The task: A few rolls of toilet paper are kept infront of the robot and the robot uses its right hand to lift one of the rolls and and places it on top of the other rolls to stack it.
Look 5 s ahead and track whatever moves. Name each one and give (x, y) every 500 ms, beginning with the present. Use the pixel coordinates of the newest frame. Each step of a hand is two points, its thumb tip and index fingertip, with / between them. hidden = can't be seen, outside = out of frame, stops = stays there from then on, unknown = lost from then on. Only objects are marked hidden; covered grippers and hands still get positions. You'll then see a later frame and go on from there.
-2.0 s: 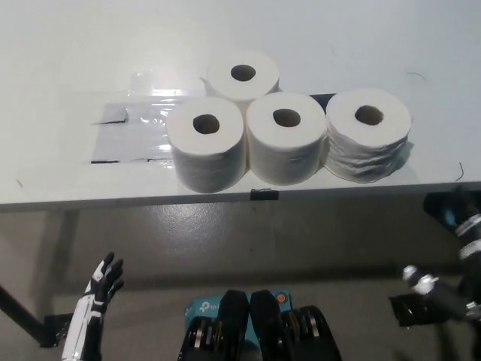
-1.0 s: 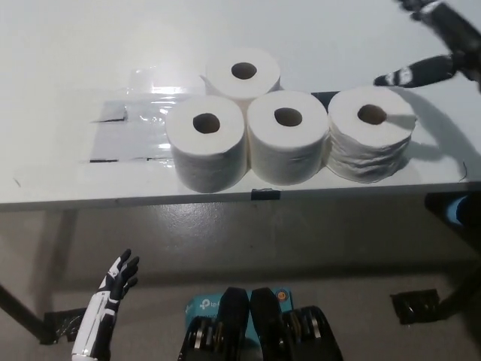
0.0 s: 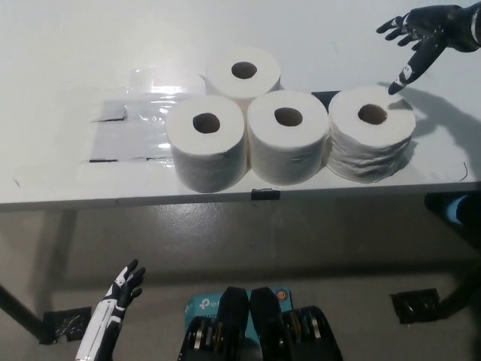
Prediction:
crumpled white toilet paper roll: (371, 135) (371, 135) (371, 135) (371, 135) (369, 137) (370, 139) (373, 138) (379, 129) (398, 120) (419, 108) (419, 65)
left robot hand: (125, 286)/(136, 260) (128, 287)/(138, 261) (128, 287)/(138, 261) (128, 287)/(138, 262) (128, 287)/(138, 262) (128, 288)/(139, 262) (128, 287)/(138, 262) (123, 286)/(133, 260) (116, 284)/(125, 259) (114, 287)/(123, 262) (114, 290)/(123, 265)
right robot hand: (389, 92)/(377, 32) (373, 101)/(361, 40) (368, 112)/(358, 54) (379, 111)/(363, 62) (370, 122)/(350, 80) (370, 127)/(354, 91) (370, 125)/(379, 87) (387, 114)/(400, 90) (412, 128)/(415, 105) (428, 125)/(419, 131) (427, 81)/(387, 108)

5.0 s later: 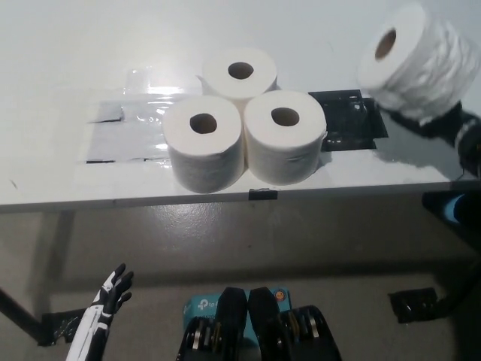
crumpled white toilet paper roll: (419, 65) (391, 14) (332, 29) (302, 46) (293, 59) (292, 65) (280, 69) (267, 68) (243, 80) (238, 83) (238, 83)
left robot hand: (114, 290)/(123, 265) (114, 289)/(124, 264) (116, 289)/(126, 264) (116, 288)/(126, 263) (116, 287)/(127, 262) (116, 287)/(127, 261) (117, 284)/(127, 259) (119, 281)/(130, 254) (121, 279)/(132, 253) (122, 269)/(133, 242) (126, 239)/(137, 211)
right robot hand: (427, 81)/(387, 108) (398, 32)/(374, 54) (349, 37)/(341, 49) (321, 48)/(317, 38) (312, 54)/(310, 35) (310, 56)/(310, 33) (295, 53)/(295, 26) (281, 55)/(286, 27) (243, 52)/(250, 9) (303, 10)/(313, 1) outside

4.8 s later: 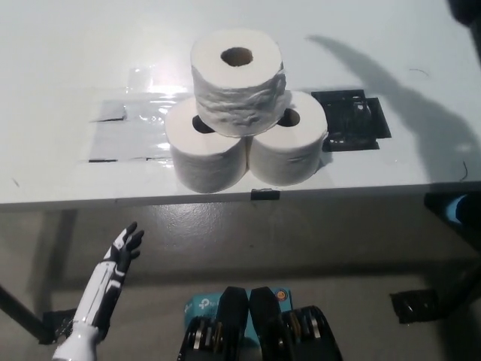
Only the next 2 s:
left robot hand: (124, 250)/(135, 223) (129, 222)/(139, 195) (132, 213)/(141, 186) (131, 203)/(140, 177) (125, 230)/(135, 203)
right robot hand: outside outside (422, 74)/(479, 0) (409, 158)/(470, 55) (372, 247)/(422, 144)

